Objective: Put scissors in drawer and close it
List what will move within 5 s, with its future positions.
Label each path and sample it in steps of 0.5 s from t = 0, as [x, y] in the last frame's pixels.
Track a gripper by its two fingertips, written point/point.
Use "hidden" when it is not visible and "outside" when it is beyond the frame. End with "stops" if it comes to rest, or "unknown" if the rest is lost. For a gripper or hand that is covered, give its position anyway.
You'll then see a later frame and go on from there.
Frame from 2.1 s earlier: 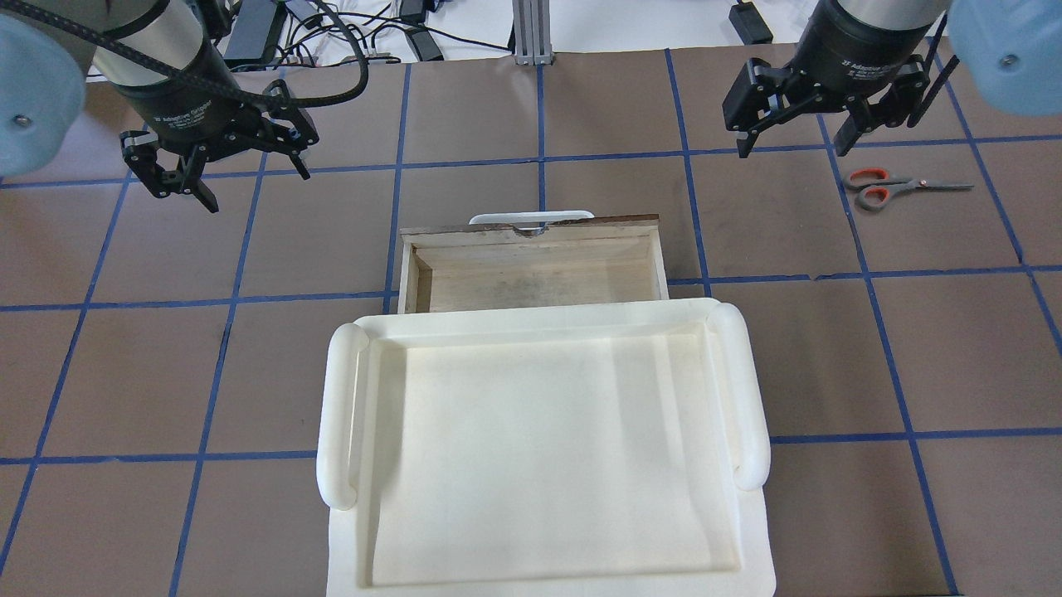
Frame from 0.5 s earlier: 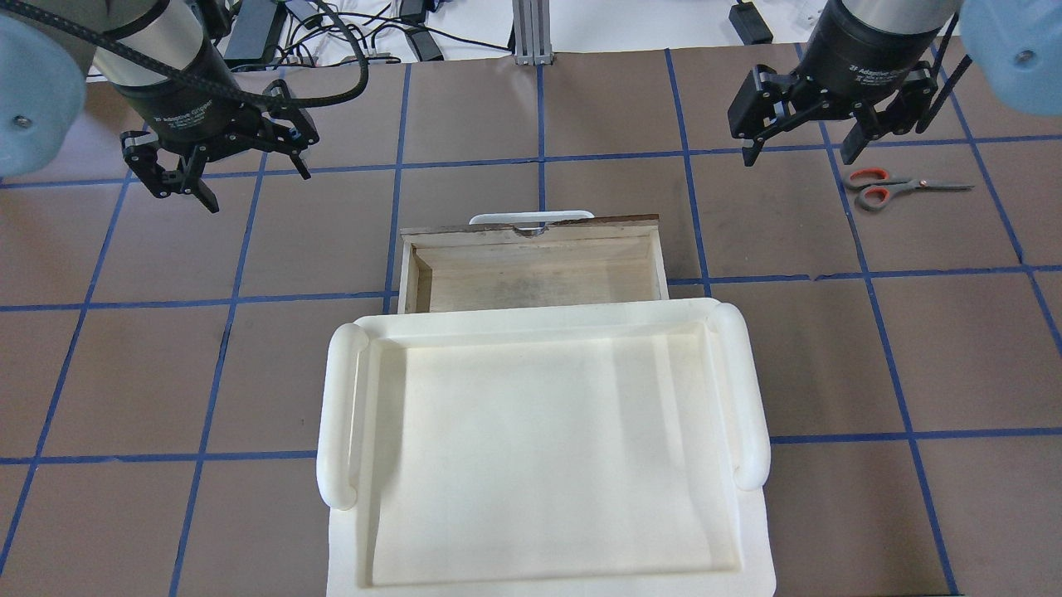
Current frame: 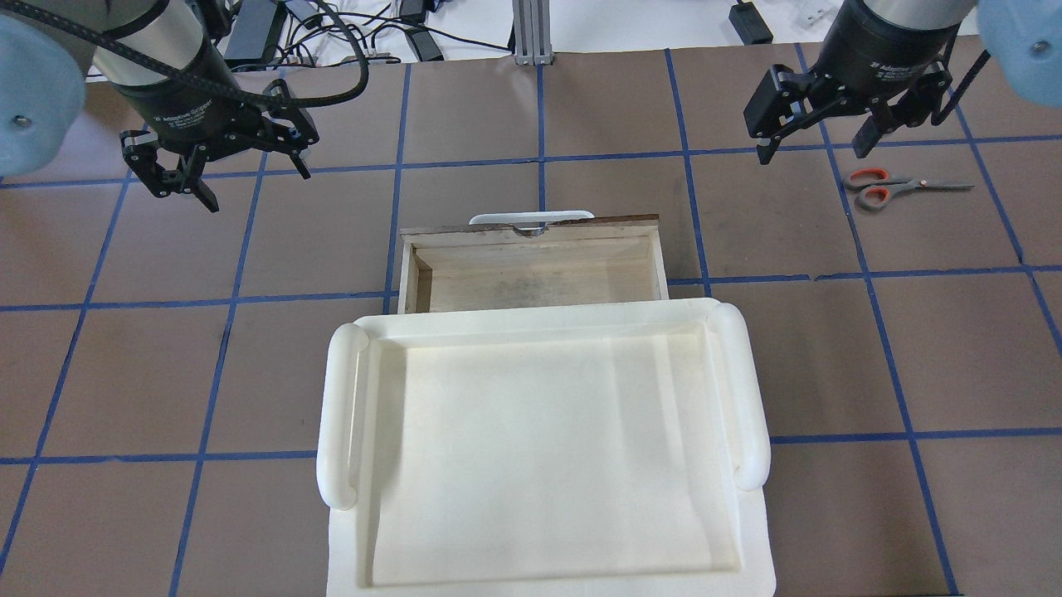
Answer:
robot's right gripper: [765, 156]/[854, 151] [782, 154]/[870, 146] [814, 154]/[891, 130] [881, 159]/[932, 118] [932, 164]/[958, 115] [942, 176]/[959, 127] [934, 187]/[940, 137] [935, 196]/[934, 147] [928, 204]/[923, 156] [922, 210]/[915, 164] [918, 209]/[912, 167]

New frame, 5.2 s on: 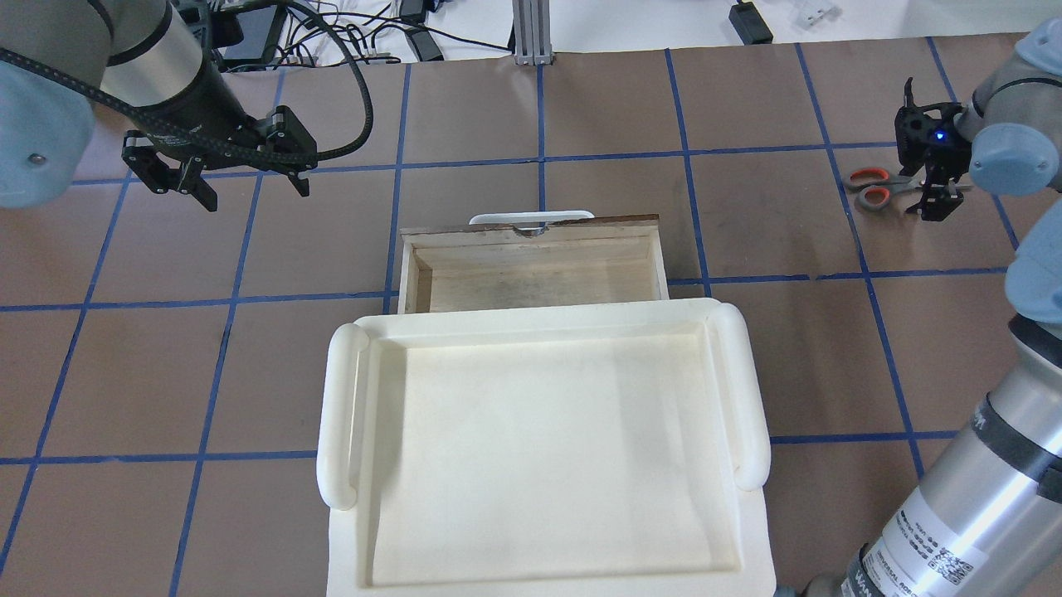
orange and grey scissors: [901, 187] [906, 189] [913, 171] [899, 144] [804, 138] [686, 163] [599, 206] [554, 246] [535, 277] [535, 293] [531, 303]
robot's right gripper: [916, 208]/[912, 171] [917, 197]/[916, 179] [929, 178]/[928, 160] [914, 153]/[910, 133] [830, 143]/[825, 122] [695, 178]/[692, 155] [610, 222]/[608, 199] [556, 266]/[555, 243] [548, 299]/[549, 277] [549, 307]/[551, 285] [550, 300]/[553, 267]

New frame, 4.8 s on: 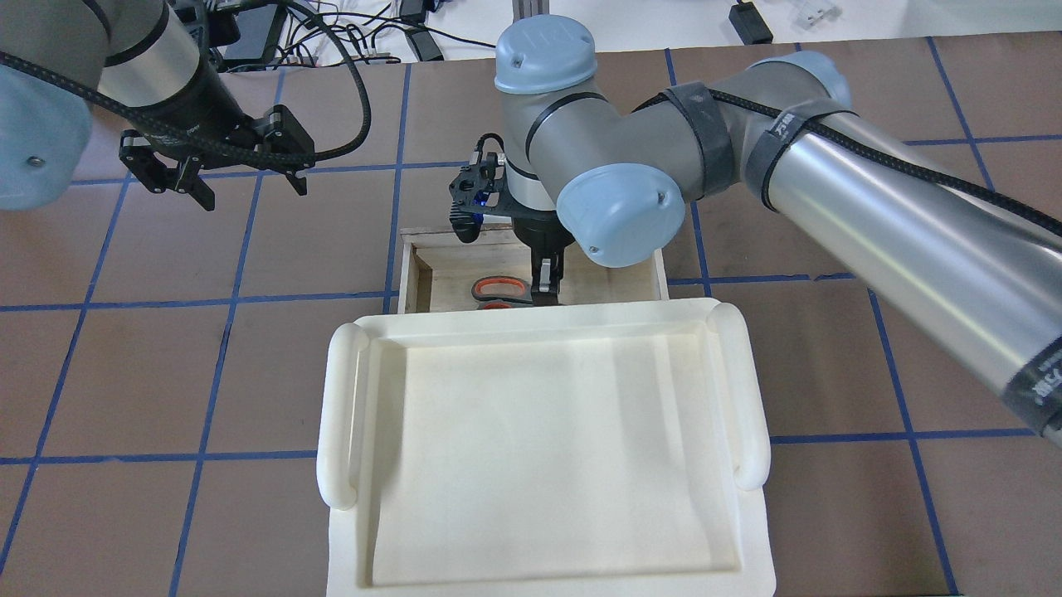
robot's left gripper: [216, 203]/[300, 189] [215, 199]/[300, 184] [251, 171]/[330, 154] [340, 161]/[413, 149] [431, 160]/[497, 143] [474, 190]/[535, 173] [468, 214]/[530, 198] [464, 220]/[527, 204] [460, 225]/[524, 211] [458, 225]/[522, 211] [454, 236]/[519, 222]
robot's right gripper: [550, 306]/[552, 280] [559, 263]/[579, 214] [654, 165]/[723, 132] [737, 137]/[818, 117] [739, 134]/[825, 123] [740, 136]/[826, 127] [737, 150]/[824, 141] stops

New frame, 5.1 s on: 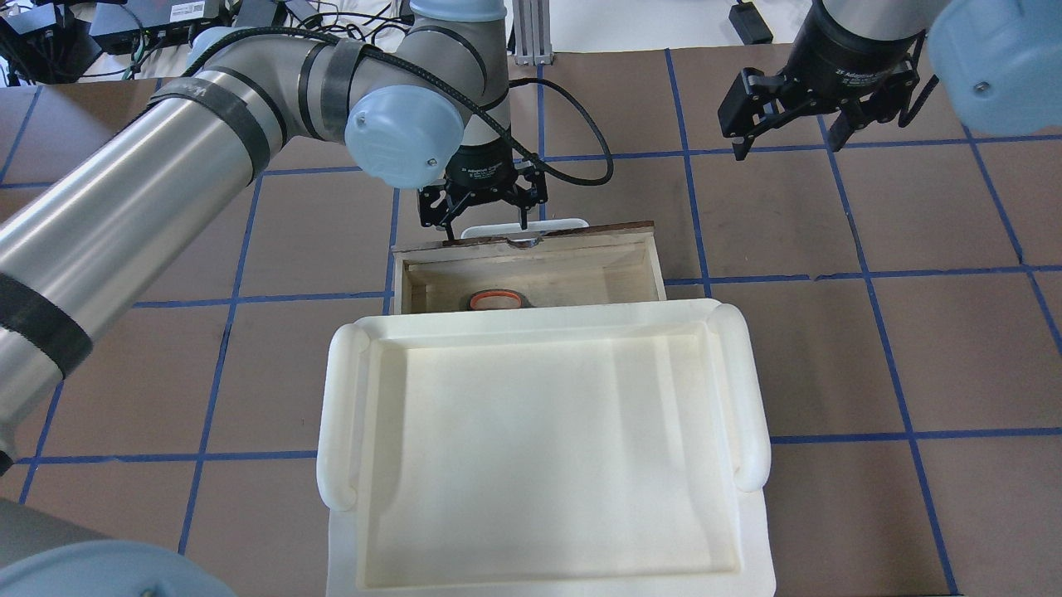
wooden drawer with white handle: [528, 290] [526, 298] [525, 305] [525, 309] [527, 310] [528, 310] [528, 310] [528, 310] [528, 312] stops
robot's left gripper: [453, 239]/[518, 225] [446, 253]/[512, 238] [441, 270]/[508, 253] [438, 271]/[504, 254] [437, 258]/[504, 240] [445, 232]/[509, 212] [454, 240]/[515, 221] [453, 250]/[515, 232] [454, 261]/[516, 240] [456, 266]/[517, 243] [453, 273]/[514, 249]

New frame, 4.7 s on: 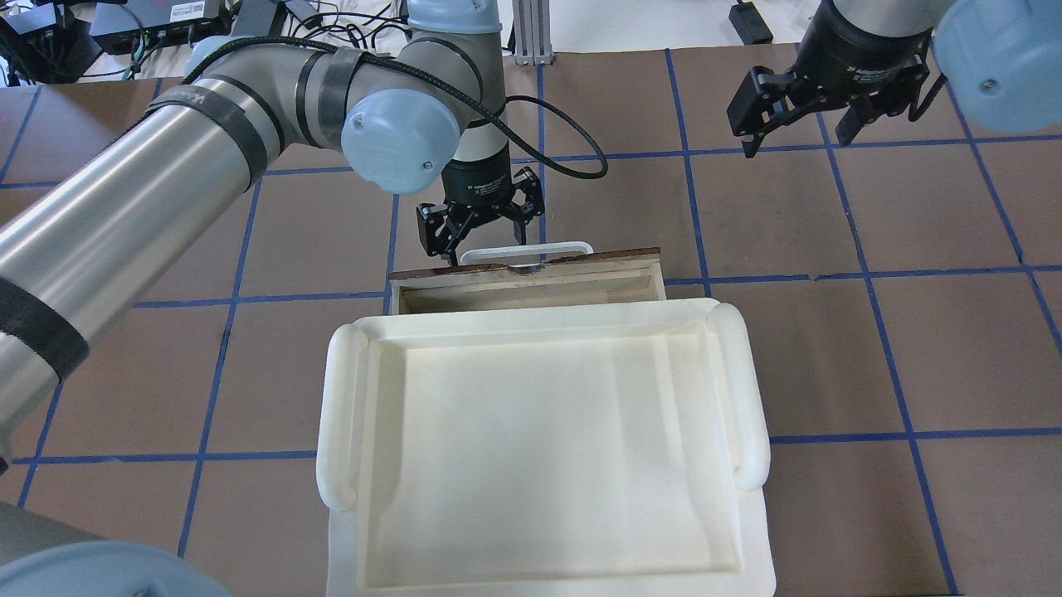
wooden drawer with white handle: [528, 315] [526, 323] [526, 329] [528, 343] [531, 358] hidden hidden hidden hidden hidden hidden
robot's left gripper: [455, 267]/[516, 243] [452, 278]/[513, 254] [448, 286]/[510, 262] [445, 297]/[507, 272] [439, 317]/[502, 292] [446, 336]/[506, 306] [459, 350]/[515, 315] [465, 357]/[521, 321] [434, 328]/[497, 299] [395, 232]/[467, 215] [285, 166]/[364, 157]

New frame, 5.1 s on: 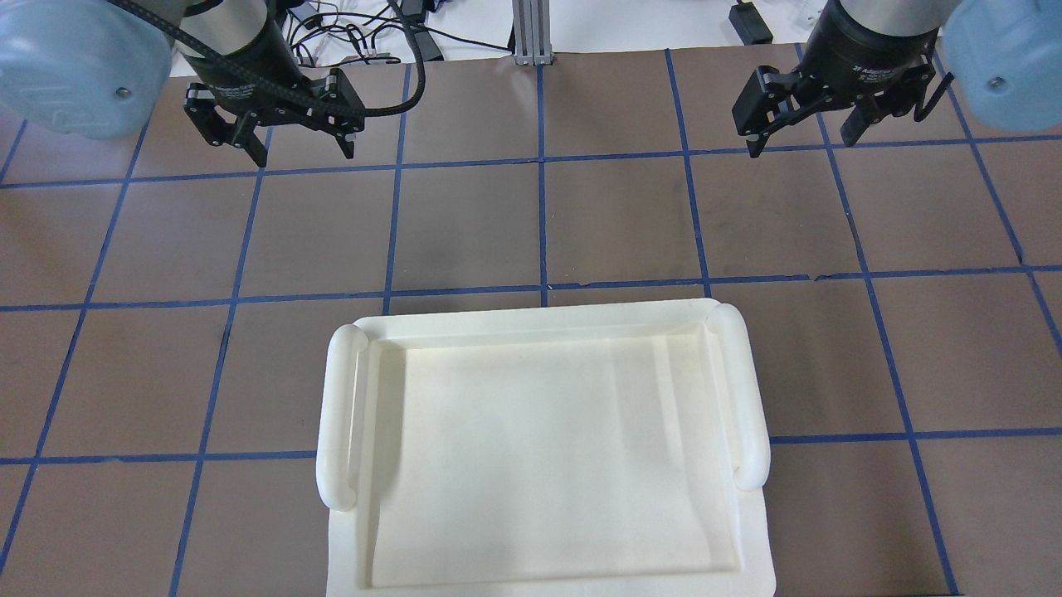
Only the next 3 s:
robot's left gripper: [267, 161]/[347, 153] [228, 184]/[314, 178] [231, 200]/[318, 189] stops

